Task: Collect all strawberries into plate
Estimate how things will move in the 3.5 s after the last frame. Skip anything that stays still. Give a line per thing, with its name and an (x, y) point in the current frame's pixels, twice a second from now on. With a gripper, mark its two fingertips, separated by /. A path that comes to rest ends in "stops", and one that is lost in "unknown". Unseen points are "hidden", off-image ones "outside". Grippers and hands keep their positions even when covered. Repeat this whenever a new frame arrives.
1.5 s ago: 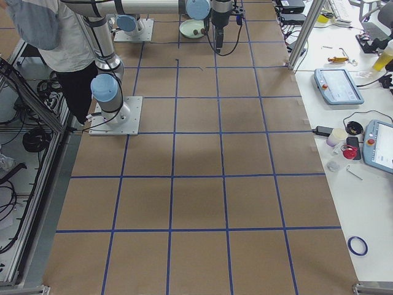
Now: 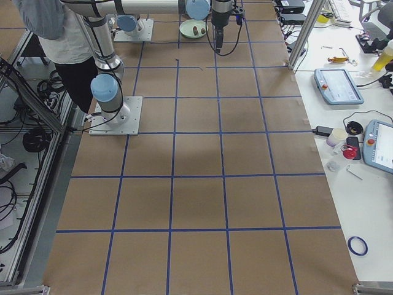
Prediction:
robot's left gripper: outside/(211, 8) outside outside outside outside outside stops
robot's right gripper: (217, 40)/(218, 53) (217, 40)/(217, 52) (218, 36)/(218, 48) (222, 33)/(222, 45) (224, 34)/(224, 46) (221, 34)/(223, 45) stops

